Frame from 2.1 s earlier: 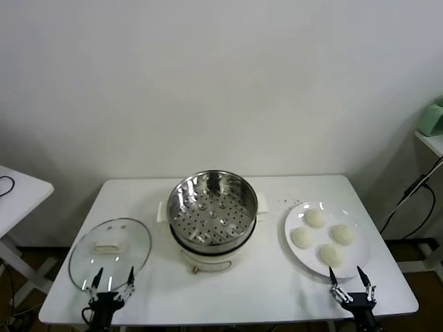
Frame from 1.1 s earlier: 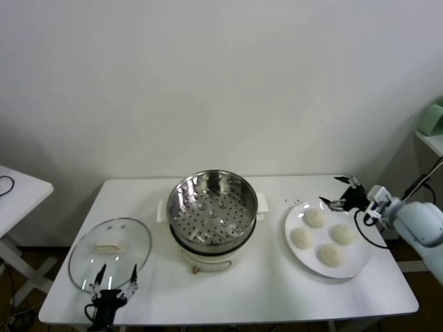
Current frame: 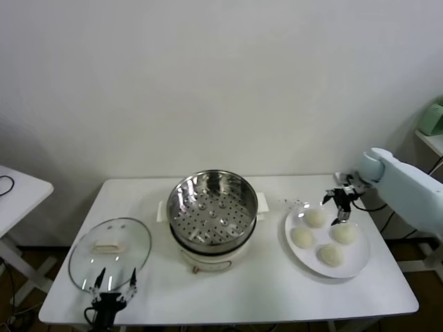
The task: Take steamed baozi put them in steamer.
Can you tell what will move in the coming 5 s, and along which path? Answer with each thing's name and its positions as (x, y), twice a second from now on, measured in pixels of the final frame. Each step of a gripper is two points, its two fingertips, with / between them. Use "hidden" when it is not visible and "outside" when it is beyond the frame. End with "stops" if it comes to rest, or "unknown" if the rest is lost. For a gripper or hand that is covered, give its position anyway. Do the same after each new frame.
white baozi: (315, 218) (315, 218) (313, 217) (305, 193) (262, 163) (226, 182) (219, 197) (214, 195) stops
robot's right gripper: (321, 206)/(328, 227) (312, 207)/(321, 227) (312, 208)/(319, 224) (301, 176)/(310, 191) (240, 157)/(258, 170) (216, 182)/(237, 188) (207, 194)/(227, 198) (199, 192)/(222, 198) (231, 164)/(255, 178) (301, 176)/(318, 198) (307, 211)/(316, 234)

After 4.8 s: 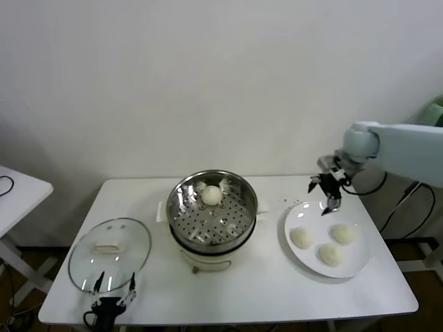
white baozi: (302, 237) (302, 237) (302, 237) (298, 233) (277, 210) (257, 188) (234, 182) (209, 200) (196, 212) stops
robot's right gripper: (309, 198)/(320, 222) (301, 221)/(308, 244) (298, 225)/(304, 247) (299, 229)/(304, 245) (299, 216)/(305, 233) (274, 173)/(282, 191) (214, 173)/(219, 191) (195, 195)/(200, 212) (191, 205)/(196, 221) (191, 196)/(198, 219) (261, 186)/(274, 210)

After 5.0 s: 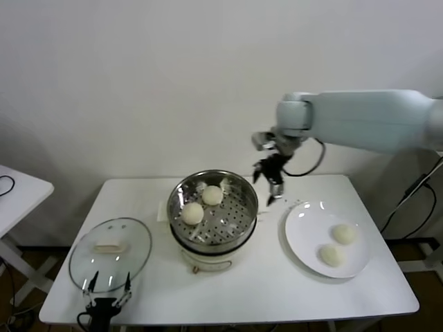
white baozi: (332, 255) (332, 255) (332, 255) (331, 255) (330, 249) (310, 213) (264, 203) (231, 217) (212, 228) stops
robot's left gripper: (96, 273)/(127, 273) (95, 275)/(126, 275) (94, 279)/(125, 278) (95, 279)/(125, 279) (94, 279)/(124, 279) (91, 278)/(122, 277) stops
robot's right gripper: (261, 186)/(274, 210) (319, 216)/(332, 241) (330, 237)/(342, 263) (328, 244)/(338, 269) (326, 243)/(335, 263) (306, 203)/(320, 222) (254, 195)/(275, 210) (215, 215)/(237, 222) (200, 227)/(221, 232) (211, 209)/(239, 217) (291, 182)/(313, 202)

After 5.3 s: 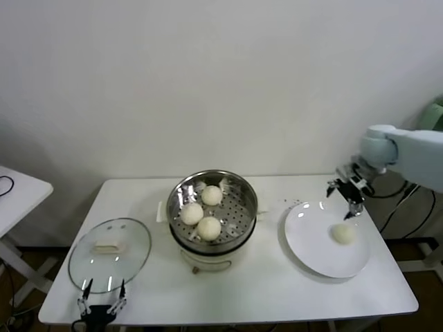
white baozi: (343, 234) (343, 234) (342, 233) (335, 214) (297, 203) (252, 195) (233, 205) (228, 209) stops
robot's left gripper: (91, 280)/(121, 280) (90, 287)/(121, 287) (90, 288)/(121, 287) (90, 286)/(120, 286) (90, 284)/(121, 283) (90, 283)/(121, 282) (89, 283)/(119, 283) (87, 283)/(118, 283) (79, 274)/(111, 274) (79, 265)/(110, 267) (71, 252)/(100, 259)
robot's right gripper: (328, 199)/(344, 222) (341, 220)/(353, 243) (338, 224)/(347, 243) (334, 212)/(340, 227) (293, 171)/(298, 187) (249, 182)/(253, 200) (230, 199)/(234, 218) (226, 196)/(231, 220) (240, 168)/(243, 194) (259, 137)/(247, 161) (306, 158)/(284, 171)

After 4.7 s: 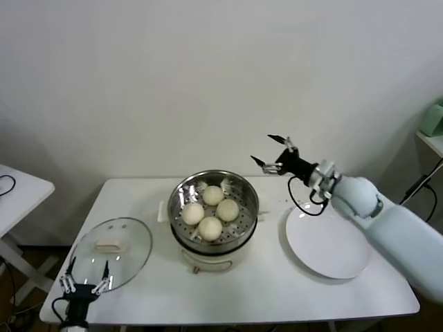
glass lid with cream handle: (110, 255) (110, 255) (110, 254) (111, 253) (109, 252) (107, 249) (99, 240) (107, 222) (141, 211) (181, 203) (210, 202)
robot's left gripper: (75, 260)/(106, 262) (79, 246)/(101, 257) (90, 236)/(103, 249) (96, 232)/(105, 246) (99, 228)/(105, 239) (101, 233)/(102, 235) (95, 227)/(96, 228) (75, 197)/(76, 199) (112, 184)/(113, 186) (168, 183)/(169, 185) (201, 180)/(202, 182)
robot's right gripper: (270, 135)/(252, 156) (331, 181)/(307, 189) (360, 204)/(335, 208) (373, 212)/(347, 214) (377, 215)/(350, 216) (380, 215)/(353, 214) (380, 215)/(353, 215) (377, 218)/(350, 219) (377, 221)/(350, 222) (378, 227)/(351, 229) (380, 229)/(353, 230)

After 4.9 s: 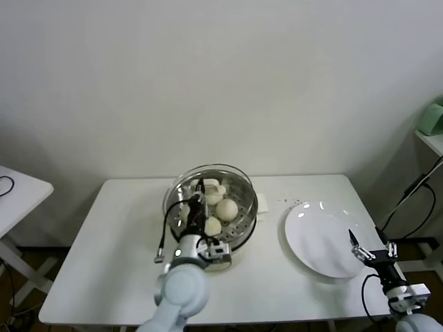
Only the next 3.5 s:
glass lid with cream handle: (208, 201) (215, 205) stops
robot's left gripper: (195, 180)/(196, 182) (210, 184)/(210, 185) (205, 186)/(205, 187) (205, 183)/(206, 188) (197, 178)/(202, 194) (181, 180)/(198, 199) (131, 205)/(161, 215) (95, 242)/(125, 242)
robot's right gripper: (380, 229)/(352, 230) (381, 228)/(354, 229) (381, 228)/(354, 230) (380, 228)/(353, 229) (379, 229)/(352, 230) (375, 231)/(348, 232) (371, 235)/(345, 236) (369, 244)/(343, 244)

